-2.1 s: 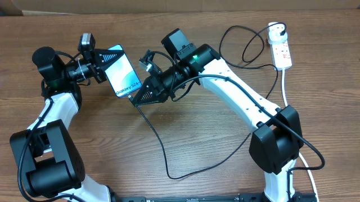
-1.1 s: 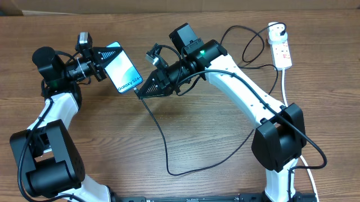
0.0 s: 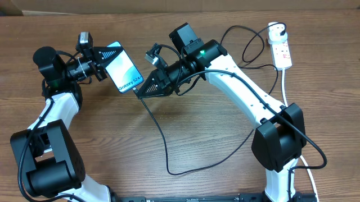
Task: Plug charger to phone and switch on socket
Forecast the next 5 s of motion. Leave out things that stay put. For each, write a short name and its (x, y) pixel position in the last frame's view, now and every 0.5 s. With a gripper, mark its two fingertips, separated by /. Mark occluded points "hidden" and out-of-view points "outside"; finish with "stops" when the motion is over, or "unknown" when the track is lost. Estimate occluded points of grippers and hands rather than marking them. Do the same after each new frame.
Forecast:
black charging cable: (251, 133) (251, 133) (251, 133) (251, 133) (251, 133) (251, 133) (249, 127) (249, 126) stops

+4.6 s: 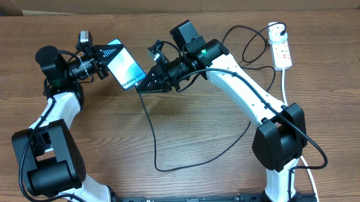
Galaxy smartphone: (124, 64) (124, 64) (124, 64) (124, 64) (124, 67) (123, 69) (115, 69) (102, 69) (96, 70) stops
robot's left gripper: (124, 49)/(124, 49) (123, 49)/(123, 49) (123, 49)/(123, 49) (123, 49)/(123, 49) (123, 51)/(123, 50) (124, 53)/(124, 53) (105, 55)/(105, 55) (98, 55)/(98, 55) (93, 56)/(93, 56) stops
robot's right gripper: (141, 90)/(141, 90) (141, 90)/(141, 90) (142, 89)/(142, 89) (142, 88)/(142, 88) (146, 81)/(146, 81) (150, 85)/(151, 85) (158, 83)/(169, 84) (149, 77)/(162, 74) (139, 86)/(152, 81) (133, 94)/(144, 89) (134, 94)/(141, 93)

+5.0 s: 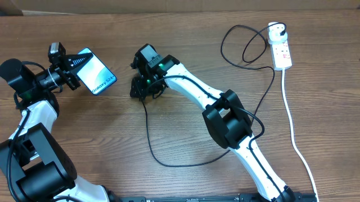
Galaxy smartphone: (94, 71) (94, 72) (94, 72) (96, 72) (98, 72) (100, 72) (102, 72) (105, 72) stops
robot's left gripper: (94, 58)/(94, 58) (94, 58)/(94, 58) (94, 58)/(94, 58) (94, 59)/(94, 58) (97, 58)/(97, 58) (99, 58)/(99, 58) (105, 58)/(105, 58) (107, 58)/(107, 58) stops
robot's right gripper: (134, 94)/(141, 93) (135, 88)/(140, 87) (134, 90)/(139, 89) (138, 89)/(138, 89) (159, 92)/(159, 92) (157, 93)/(157, 93) (144, 108)/(144, 108) (132, 106)/(132, 106) (129, 107)/(129, 107) (127, 105)/(127, 105) (126, 105)/(126, 105)

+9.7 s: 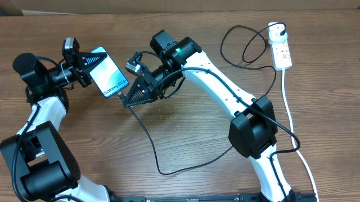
Galaxy smartphone: (107, 72) (107, 72) (107, 72) (107, 71) (106, 70) (105, 69) (104, 68) (105, 68) (113, 72) (117, 73) (138, 76)
robot's left gripper: (108, 58)/(108, 57) (108, 57)/(108, 57) (108, 57)/(108, 57) (107, 57)/(107, 57) (107, 56)/(107, 56) (106, 55)/(106, 55) (104, 55)/(104, 54) (104, 53)/(104, 53) (114, 57)/(114, 57) (114, 58)/(114, 58) (140, 61)/(140, 61)
robot's right gripper: (127, 105)/(127, 105) (126, 104)/(126, 104) (126, 104)/(126, 104) (128, 102)/(128, 102) (126, 100)/(126, 100) (125, 98)/(125, 98) (123, 96)/(123, 96) (122, 94)/(122, 94) (127, 88)/(131, 91) (153, 70)/(160, 76) (182, 75)/(194, 79)

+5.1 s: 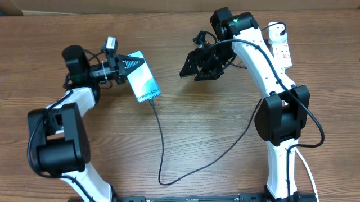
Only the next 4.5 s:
Galaxy smartphone: (142, 76) (152, 72) (153, 81) (150, 87) (151, 88) (152, 90) (154, 88) stops
robot's left gripper: (144, 62)/(144, 62) (157, 57)/(157, 57) (152, 69)/(152, 69) (151, 74)/(151, 74) (150, 75)/(154, 74) (143, 78)/(154, 73) (140, 78)/(152, 73) (120, 75)/(136, 70) (82, 45)/(115, 35) (78, 47)/(112, 37)
robot's right gripper: (183, 76)/(196, 79) (187, 78)/(200, 81) (192, 77)/(206, 80) (192, 77)/(206, 80) (193, 77)/(206, 80) (193, 77)/(206, 80) (193, 77)/(206, 80) (196, 75)/(205, 77) (253, 41)/(261, 44) (309, 34)/(314, 37)

